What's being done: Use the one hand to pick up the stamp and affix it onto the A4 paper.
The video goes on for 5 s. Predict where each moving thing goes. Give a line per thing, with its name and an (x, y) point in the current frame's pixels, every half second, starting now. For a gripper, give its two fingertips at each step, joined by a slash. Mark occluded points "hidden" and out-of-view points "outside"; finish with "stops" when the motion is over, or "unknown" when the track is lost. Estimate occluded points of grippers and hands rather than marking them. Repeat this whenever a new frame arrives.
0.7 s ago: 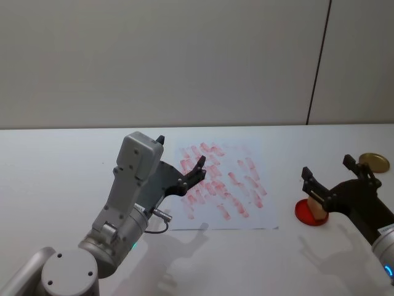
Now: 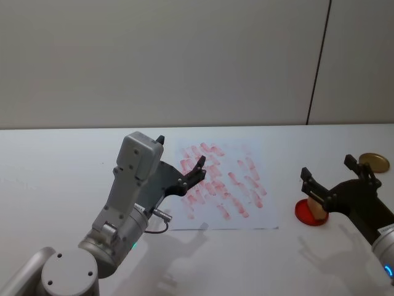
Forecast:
brown stone stamp: (317, 206) (317, 206) (317, 206) (317, 206) (317, 206) (315, 207) (316, 205) (318, 200) (311, 185) (290, 168) (268, 183)
robot's right gripper: (302, 174)/(343, 161) (302, 175)/(343, 163) (302, 180)/(344, 174) (304, 192)/(344, 188) (298, 198)/(328, 194) (301, 199)/(314, 197) (311, 205)/(320, 204) (312, 208)/(321, 207) (302, 181)/(311, 179) (278, 164)/(288, 162) (258, 182)/(267, 180)

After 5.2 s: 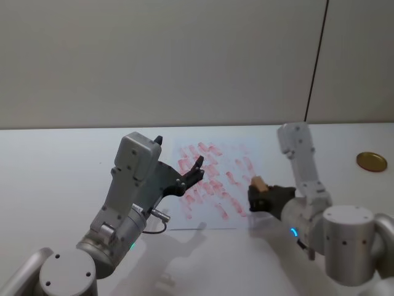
brown stone stamp: (259, 191) (244, 203) (241, 204) (241, 200) (248, 185) (276, 163) (305, 142) (326, 170) (328, 187) (323, 198) (321, 205)
white A4 paper with red marks: (220, 182) (212, 182) (209, 184) (209, 181) (209, 175) (208, 177) stops
robot's right gripper: (251, 190)/(260, 188) (237, 205)/(245, 203) (232, 211)/(240, 209) (232, 204)/(240, 202) (234, 180)/(242, 178) (251, 145)/(260, 142) (296, 142)/(306, 140) (318, 170)/(328, 169) (319, 187)/(329, 186) (309, 193)/(324, 192) (299, 188)/(332, 186)

